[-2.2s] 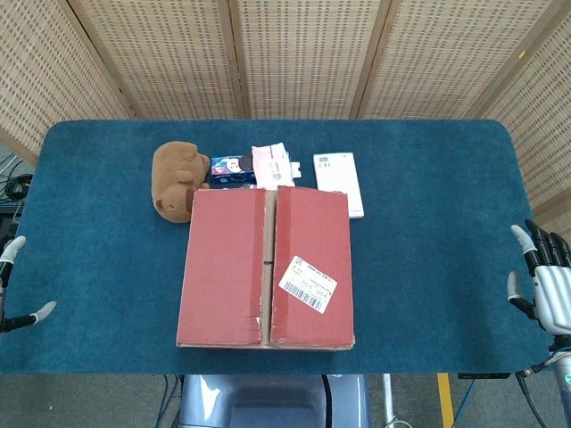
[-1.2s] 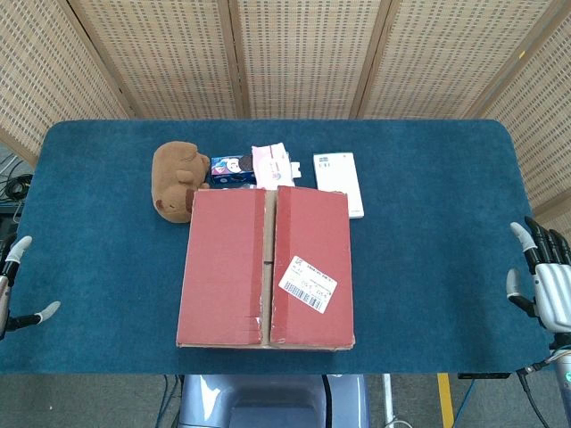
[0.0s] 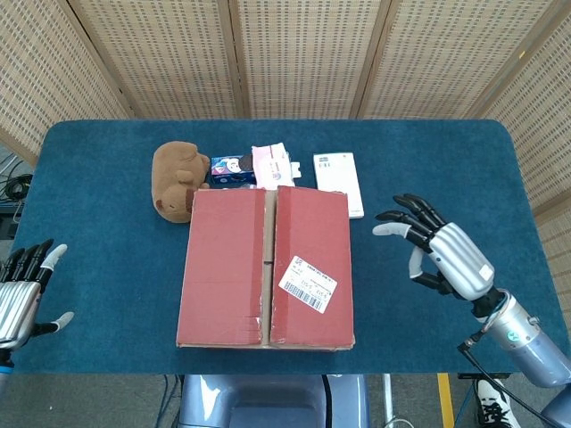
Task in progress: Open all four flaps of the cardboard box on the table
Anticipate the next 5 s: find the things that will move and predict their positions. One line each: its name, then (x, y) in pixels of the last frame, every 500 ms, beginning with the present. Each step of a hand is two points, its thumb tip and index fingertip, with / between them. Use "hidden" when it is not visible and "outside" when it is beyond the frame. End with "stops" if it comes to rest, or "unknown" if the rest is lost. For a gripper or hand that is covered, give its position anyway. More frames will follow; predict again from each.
left robot hand: (72, 314)/(66, 246) (78, 313)/(73, 245) (82, 311)/(77, 243) (79, 312)/(75, 245) (74, 313)/(70, 246) stops
right robot hand: (417, 250)/(374, 231) (361, 256)/(317, 245) (330, 266)/(289, 256) (302, 279)/(264, 270) (287, 279)/(254, 271) (286, 276)/(255, 268) (290, 276)/(264, 271) (297, 273)/(274, 273) (312, 267)/(291, 263) (332, 263)/(309, 258) (362, 248)/(337, 243)

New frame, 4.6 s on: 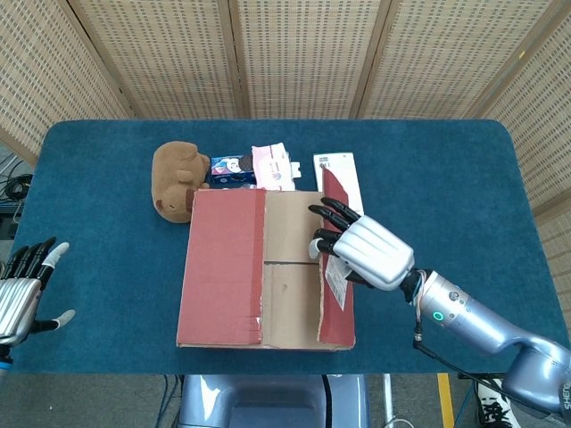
red cardboard box: (268, 267) (269, 267) (279, 265) stops
left robot hand: (74, 311)/(68, 243) (71, 311)/(66, 243) (72, 311)/(67, 243) (74, 308)/(71, 240) (90, 296)/(97, 230) (126, 273)/(152, 225) (175, 257)/(214, 234) (232, 262)/(268, 257) (253, 270)/(283, 267) (251, 268)/(275, 267) (244, 260)/(269, 256)
right robot hand: (337, 261)/(313, 256) (368, 245)/(344, 240) (393, 237)/(370, 230) (415, 236)/(390, 227) (442, 237)/(413, 209) (464, 243)/(436, 201) (475, 250)/(451, 208) (483, 253)/(460, 211) (488, 253)/(465, 211) stops

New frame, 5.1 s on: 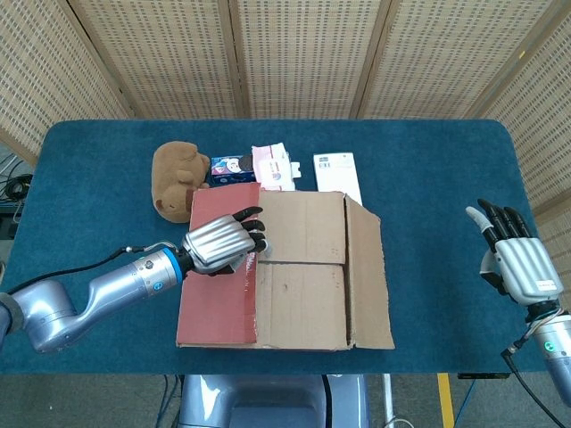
red cardboard box: (281, 268) (281, 267) (281, 267) (271, 266) (263, 267) stops
left robot hand: (243, 259)/(268, 253) (229, 246)/(257, 240) (200, 239)/(229, 231) (160, 235)/(191, 226) (131, 232)/(161, 223) (131, 243)/(154, 213) (153, 251)/(181, 189) (182, 259)/(207, 201) (192, 263)/(216, 205) (202, 266)/(227, 209) (203, 260)/(226, 198)
right robot hand: (489, 251)/(467, 209) (492, 249)/(469, 206) (494, 247)/(472, 205) (493, 246)/(471, 204) (492, 246)/(471, 203) (493, 247)/(472, 204) (494, 249)/(472, 207) (493, 251)/(472, 208) (497, 252)/(476, 209) (500, 252)/(479, 209) (501, 251)/(482, 209)

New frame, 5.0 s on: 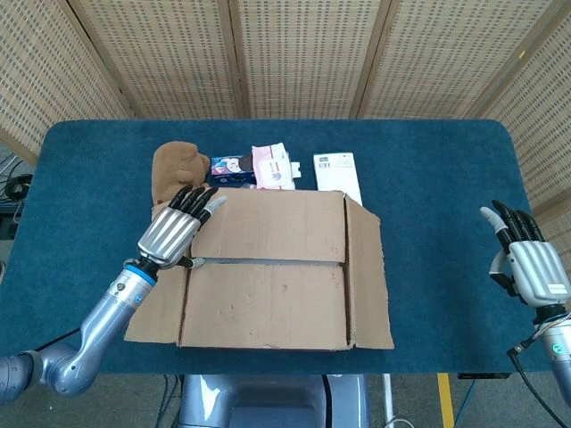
red cardboard box: (262, 269) (262, 269) (262, 269) (262, 256) (262, 251) (262, 249) (262, 255) stops
left robot hand: (203, 260)/(226, 198) (198, 236)/(215, 168) (203, 202)/(219, 130) (207, 171)/(222, 101) (199, 162)/(214, 94) (200, 160)/(217, 93) (214, 173)/(229, 116) (217, 197)/(223, 175) (218, 239)/(221, 227) (219, 264)/(220, 251) (220, 274)/(220, 262)
right robot hand: (501, 251)/(482, 209) (498, 251)/(478, 208) (501, 251)/(482, 209) (508, 253)/(488, 210) (509, 253)/(489, 210) (510, 254)/(491, 210) (512, 255)/(492, 211) (510, 256)/(490, 213) (509, 258)/(490, 214) (512, 258)/(493, 215) (515, 259)/(495, 216)

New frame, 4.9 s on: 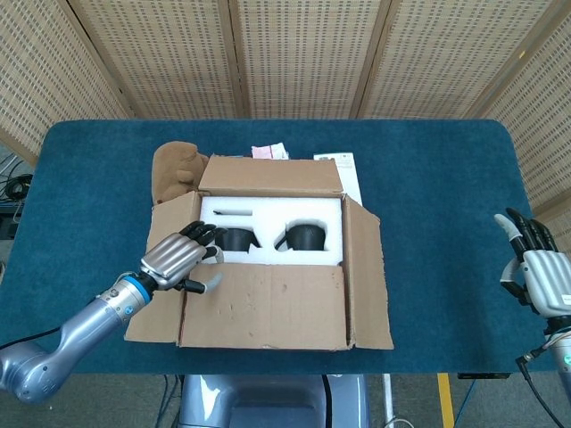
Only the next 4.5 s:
red cardboard box: (262, 258) (262, 258) (262, 258) (262, 258) (262, 258) (262, 258) (262, 272) (262, 278) stops
left robot hand: (220, 275)/(220, 262) (219, 274)/(219, 261) (222, 270)/(224, 260) (225, 276)/(234, 265) (223, 293)/(239, 284) (208, 329)/(230, 329) (203, 363)/(222, 368) (197, 344)/(214, 338) (176, 310)/(187, 287) (115, 277)/(108, 227)

